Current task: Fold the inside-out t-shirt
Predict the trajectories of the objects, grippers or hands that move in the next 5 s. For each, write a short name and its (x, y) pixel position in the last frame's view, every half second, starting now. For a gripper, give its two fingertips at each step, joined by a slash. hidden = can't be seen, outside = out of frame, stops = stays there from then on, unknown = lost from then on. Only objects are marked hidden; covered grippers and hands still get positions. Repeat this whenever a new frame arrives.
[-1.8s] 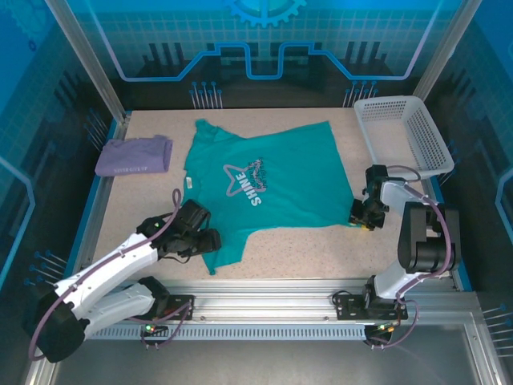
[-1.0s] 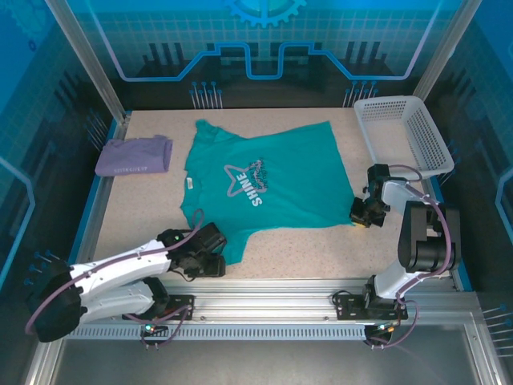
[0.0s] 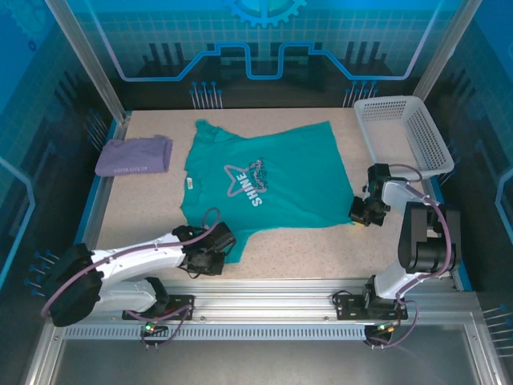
teal t-shirt: (261, 186) (265, 168) (259, 174) (269, 182) (268, 188) stops
robot's left gripper: (212, 268)/(212, 268) (203, 198)/(203, 198) (97, 121)/(98, 121) (142, 74)/(143, 74) (201, 119)/(213, 119) (199, 162)/(214, 156) (210, 227)/(227, 223) (203, 258)/(220, 254) (208, 274)/(220, 273) (212, 276)/(217, 276) (207, 268)/(207, 268)
robot's right gripper: (356, 221)/(356, 222) (365, 170)/(365, 170) (434, 133)/(435, 133) (403, 116)/(403, 116) (337, 131)/(345, 132) (335, 181)/(346, 182) (360, 218)/(370, 223) (362, 223)/(362, 224) (361, 222)/(361, 222) (361, 221)/(361, 221) (364, 220)/(365, 220)

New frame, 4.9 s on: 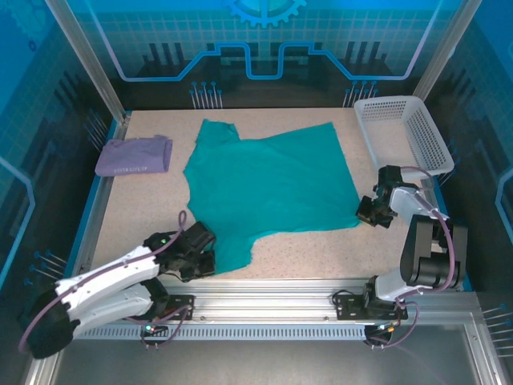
teal t-shirt: (266, 188) (266, 185) (266, 178) (267, 174) (267, 173) (267, 172) (268, 175) (270, 178) stops
robot's left gripper: (211, 272)/(211, 272) (204, 252)/(204, 252) (199, 215)/(199, 215) (197, 204)/(197, 203) (197, 185)/(202, 182) (196, 191)/(209, 183) (206, 212)/(219, 205) (200, 215)/(213, 209) (207, 221)/(211, 217) stops
robot's right gripper: (363, 220)/(363, 220) (364, 214)/(365, 214) (360, 191)/(360, 191) (353, 181)/(353, 181) (347, 174)/(351, 175) (338, 174)/(347, 175) (332, 193)/(339, 194) (339, 202)/(346, 201) (237, 204)/(246, 193) (231, 199)/(231, 198) (240, 179)/(243, 178)

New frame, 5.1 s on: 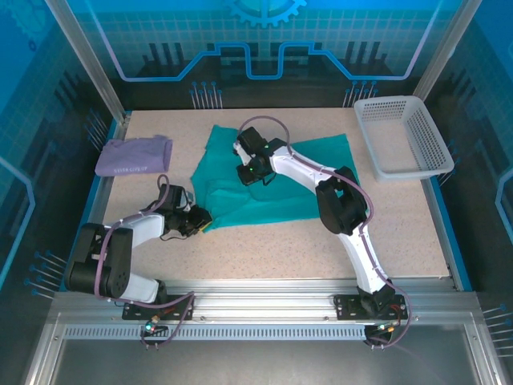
teal t-shirt: (272, 181) (272, 181) (272, 181) (272, 181) (271, 181) (271, 185) (270, 193) (265, 210) stops
robot's left gripper: (207, 224)/(210, 221) (206, 223)/(210, 220) (206, 223)/(210, 220) (205, 223)/(209, 220) (200, 219)/(209, 212) (213, 206)/(224, 199) (207, 230)/(218, 223) (196, 205)/(210, 196) (200, 186)/(213, 176) (202, 187)/(215, 177) (201, 179)/(214, 169)
robot's right gripper: (244, 180)/(247, 178) (232, 192)/(240, 186) (229, 194)/(230, 193) (238, 186)/(241, 185) (269, 183)/(278, 181) (327, 198)/(338, 200) (325, 222)/(335, 224) (325, 184)/(340, 188) (334, 165)/(346, 168) (331, 165)/(342, 167) (336, 166)/(338, 166)

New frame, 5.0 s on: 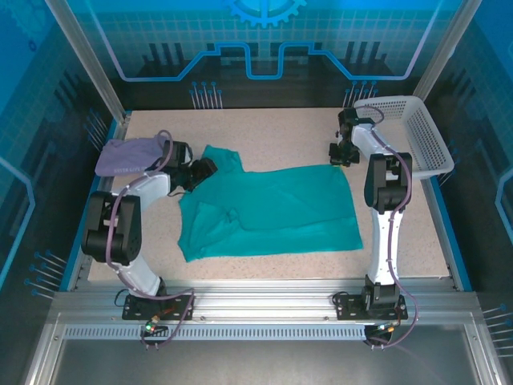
teal t-shirt: (266, 210) (266, 210) (266, 210) (266, 210) (266, 211) (266, 214) (266, 216) (268, 219) (269, 221) stops
robot's left gripper: (201, 180)/(214, 170) (200, 154)/(214, 146) (203, 153)/(214, 149) (209, 151)/(210, 151) (206, 151)/(207, 150) (198, 157)/(198, 157) (190, 185)/(190, 185) (192, 214)/(192, 213) (195, 229)/(195, 229) (195, 229)/(195, 229) (192, 233)/(197, 229)
robot's right gripper: (336, 166)/(338, 166) (335, 164)/(336, 164) (333, 164)/(334, 164) (333, 164)/(334, 164) (336, 160)/(337, 160) (344, 169)/(345, 169) (348, 187)/(348, 187) (348, 200)/(352, 201) (326, 199)/(338, 199) (326, 215)/(331, 215) (305, 210)/(312, 209)

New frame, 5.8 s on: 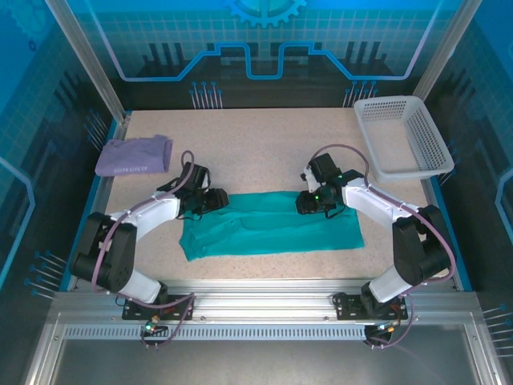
teal t-shirt: (269, 223) (269, 223) (269, 223) (269, 223) (269, 223) (270, 223) (271, 223) (268, 221) (221, 205) (226, 203) (231, 204)
robot's left gripper: (213, 206)/(225, 201) (222, 210)/(222, 210) (224, 234)/(236, 233) (223, 238)/(236, 236) (185, 218)/(206, 208) (184, 226)/(204, 217) (206, 224)/(214, 222) (206, 220)/(207, 220) (165, 178)/(166, 178) (213, 184)/(214, 184) (252, 197)/(269, 201)
robot's right gripper: (300, 209)/(309, 207) (300, 209)/(309, 208) (300, 209)/(309, 208) (297, 206)/(309, 203) (291, 203)/(309, 197) (290, 202)/(308, 196) (290, 204)/(308, 198) (291, 204)/(310, 198) (299, 202)/(319, 197) (307, 200)/(327, 196) (312, 200)/(331, 198)

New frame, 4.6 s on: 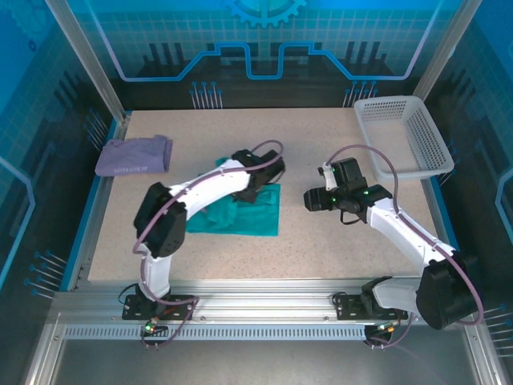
teal t-shirt: (230, 203) (232, 204) (233, 205) (235, 206) (237, 207) (246, 214) (247, 219) stops
robot's left gripper: (230, 189)/(236, 193) (235, 201)/(252, 202) (262, 226)/(277, 226) (256, 210)/(271, 209) (197, 208)/(211, 200) (245, 252)/(260, 251) (234, 190)/(251, 186) (232, 180)/(249, 177) (239, 186)/(254, 183) (242, 186)/(249, 184) (244, 185)/(245, 185)
robot's right gripper: (308, 199)/(328, 195) (304, 201)/(323, 199) (292, 199)/(310, 197) (295, 203)/(313, 202) (250, 232)/(264, 229) (271, 194)/(286, 194) (283, 197)/(302, 197) (278, 205)/(297, 205) (278, 203)/(293, 203) (279, 201)/(287, 202) (276, 193)/(278, 193)

